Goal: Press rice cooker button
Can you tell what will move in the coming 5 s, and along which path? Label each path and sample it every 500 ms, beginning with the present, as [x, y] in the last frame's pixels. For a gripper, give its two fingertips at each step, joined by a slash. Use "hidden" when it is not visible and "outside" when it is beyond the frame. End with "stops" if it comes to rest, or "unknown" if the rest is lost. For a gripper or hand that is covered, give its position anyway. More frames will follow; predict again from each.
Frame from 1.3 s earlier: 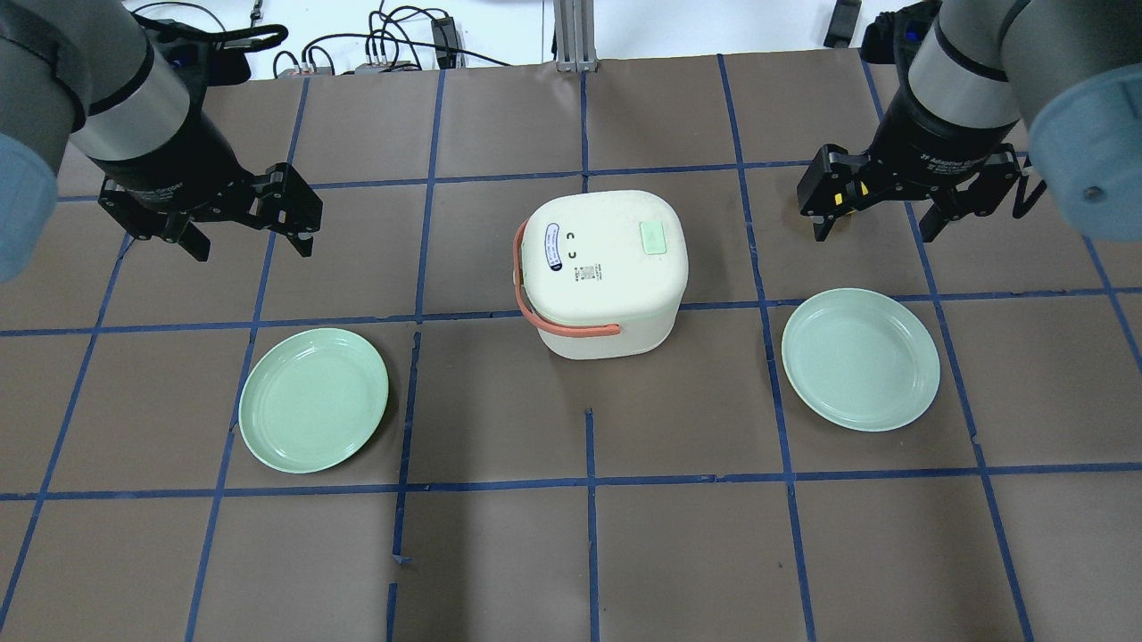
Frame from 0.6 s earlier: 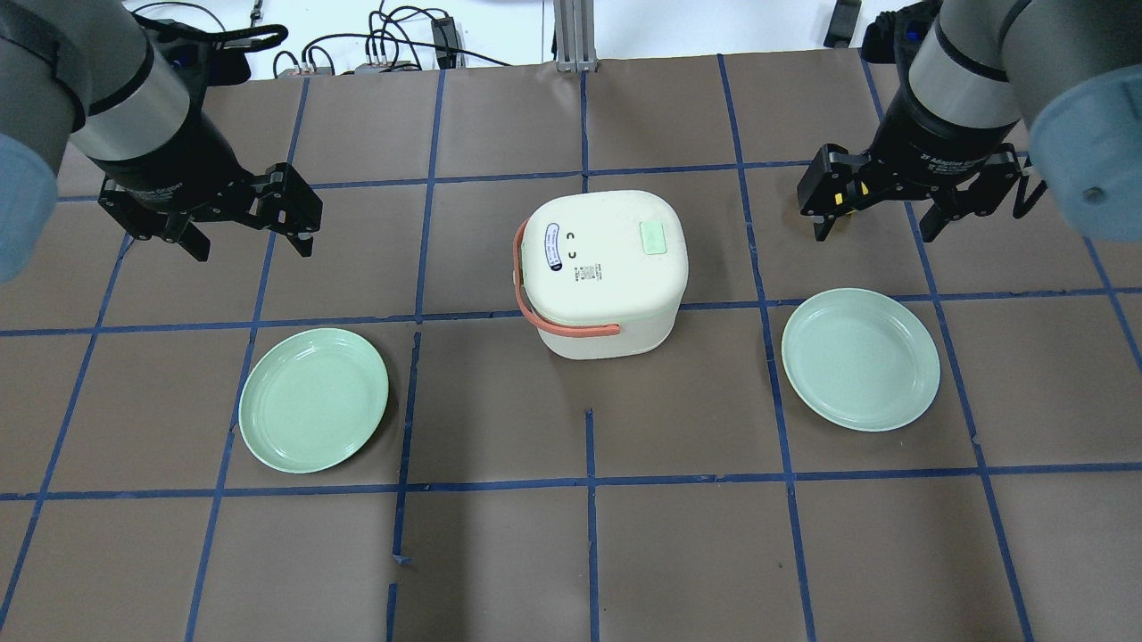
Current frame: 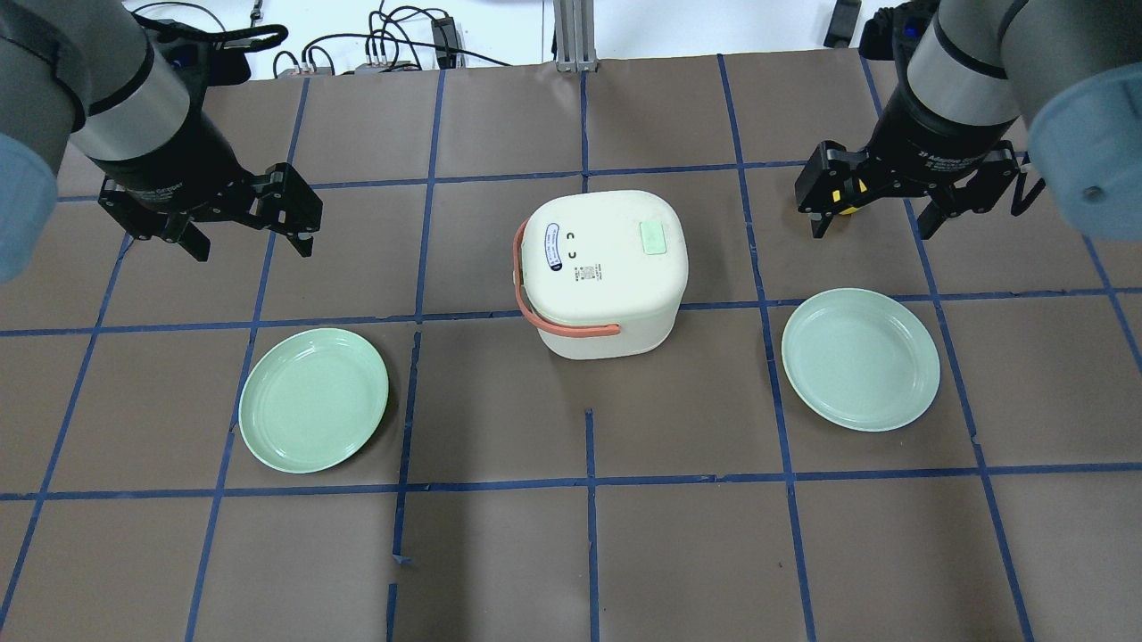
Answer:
robot's right gripper: [820, 229]/[918, 231] [811, 221]/[908, 224] [799, 211]/[878, 215] [786, 196]/[795, 196] [741, 206]/[741, 206] [689, 223]/[689, 223] [686, 235]/[686, 235] [685, 226]/[685, 226] [678, 209]/[678, 209] [652, 226]/[653, 226] [651, 230]/[652, 230]

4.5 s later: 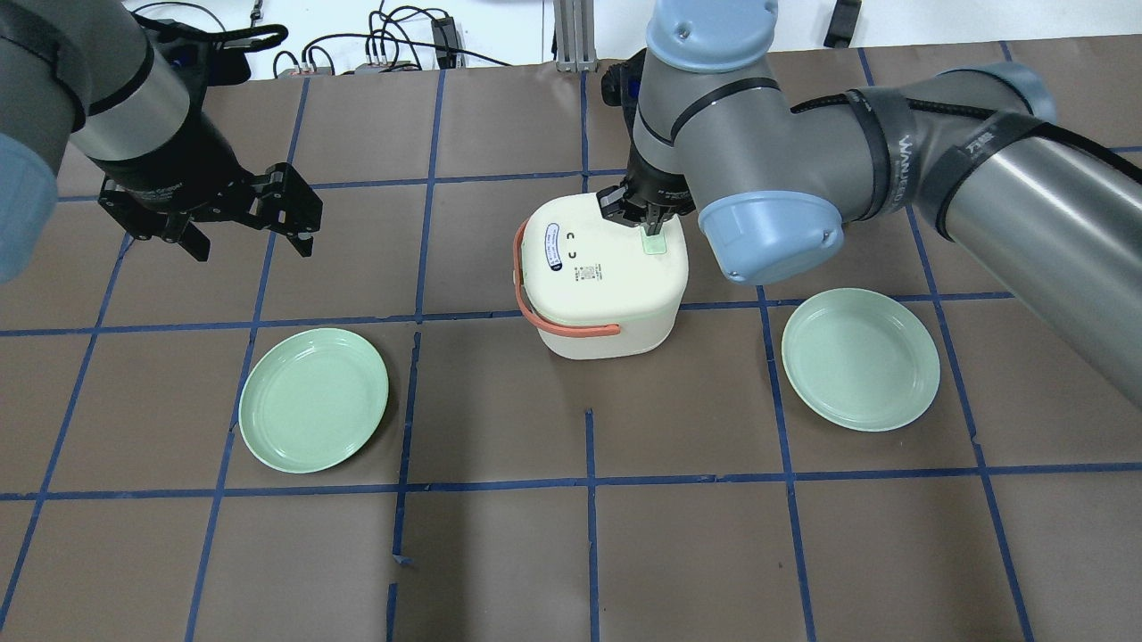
white rice cooker lid: [605, 253] [605, 253] [605, 253] [605, 253] [605, 253] [605, 253] [603, 247] [592, 230] [570, 221] [544, 216] [525, 212]
robot's right gripper: [654, 225]/[654, 225] [651, 230]/[651, 230] [662, 224]/[662, 224] [663, 223]/[663, 223] [661, 228]/[661, 228] [659, 231]/[659, 231] [664, 215]/[665, 215] [682, 194]/[707, 190] [730, 150]/[817, 143] [773, 140]/[867, 136] [809, 133]/[904, 133]

